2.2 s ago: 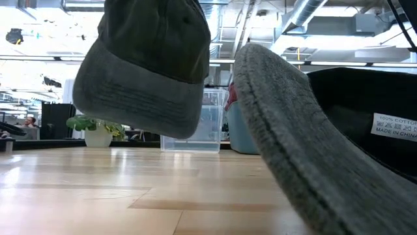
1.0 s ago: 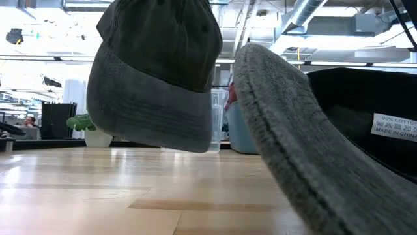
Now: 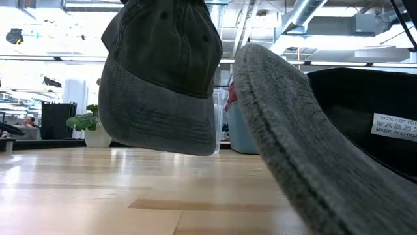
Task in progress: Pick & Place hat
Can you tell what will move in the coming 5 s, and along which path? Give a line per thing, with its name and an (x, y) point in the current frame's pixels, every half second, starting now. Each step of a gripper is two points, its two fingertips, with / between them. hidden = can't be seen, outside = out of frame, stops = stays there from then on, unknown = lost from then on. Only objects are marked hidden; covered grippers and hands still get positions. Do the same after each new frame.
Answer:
dark olive baseball cap: (160, 78) (161, 78) (161, 78) (166, 81) (137, 86) (130, 47) (136, 58) (141, 64) (163, 54) (184, 43) (193, 41)
robot's right gripper: outside outside outside outside outside/(176, 0) outside outside outside outside outside (201, 14)/(201, 14)

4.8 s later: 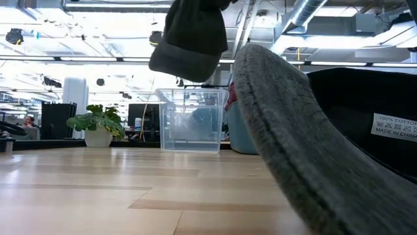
dark olive baseball cap: (190, 39) (196, 49) (197, 70) (196, 85) (197, 82) (197, 86) (196, 97) (195, 106) (195, 113) stops
robot's right gripper: (199, 7)/(199, 7) (208, 19)/(208, 19) (201, 49)/(201, 49) (200, 73)/(200, 73) (205, 60)/(205, 60) (202, 62)/(202, 62) (196, 81)/(196, 81) (199, 91)/(199, 91) (206, 97)/(206, 97) (197, 95)/(198, 95) (206, 92)/(207, 92)

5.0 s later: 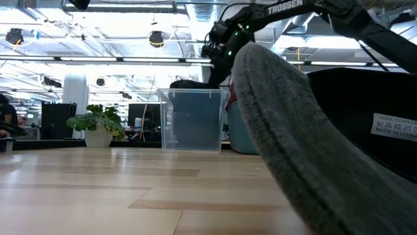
dark olive baseball cap: (345, 138) (345, 138) (345, 138) (345, 138) (345, 138) (345, 138) (345, 138) (336, 140) (321, 133) (295, 101) (257, 70)
robot's right gripper: (206, 90)/(207, 90) (218, 47)/(217, 52) outside/(243, 6) outside outside outside outside outside outside (304, 87)/(304, 87) outside

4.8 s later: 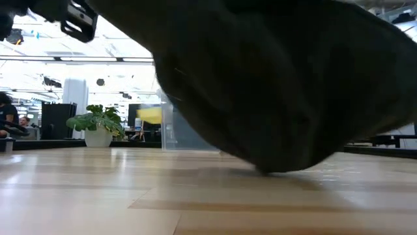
dark olive baseball cap: (267, 70) (241, 70) (210, 74) (202, 78) (188, 86) (206, 76) (215, 75) (209, 74) (196, 38) (164, 24) (132, 14)
robot's left gripper: outside outside outside outside (116, 14)/(116, 13) (123, 10)/(122, 9) (141, 9)/(140, 8) (135, 4)/(134, 3) outside outside outside
robot's right gripper: (233, 11)/(234, 12) outside outside outside outside (296, 14)/(299, 18) (296, 43)/(296, 43) (263, 48)/(263, 48) (255, 70)/(255, 70) (216, 20)/(216, 20) outside

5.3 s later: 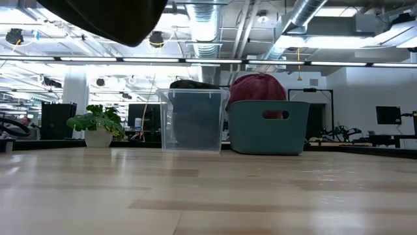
dark olive baseball cap: (112, 8) (141, 20) (169, 31) (147, 30) (137, 15) (136, 17) (145, 22) (160, 29) (151, 28) (140, 20) (141, 14)
robot's right gripper: outside outside outside outside outside outside outside outside outside (248, 49)/(248, 49) (185, 10)/(185, 10)

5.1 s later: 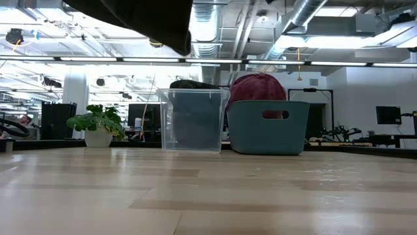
dark olive baseball cap: (141, 13) (142, 20) (141, 21) (149, 16) hidden hidden hidden hidden hidden hidden (401, 49)
robot's right gripper: outside (243, 57)/(243, 57) (306, 6)/(306, 6) outside outside outside outside outside outside outside outside

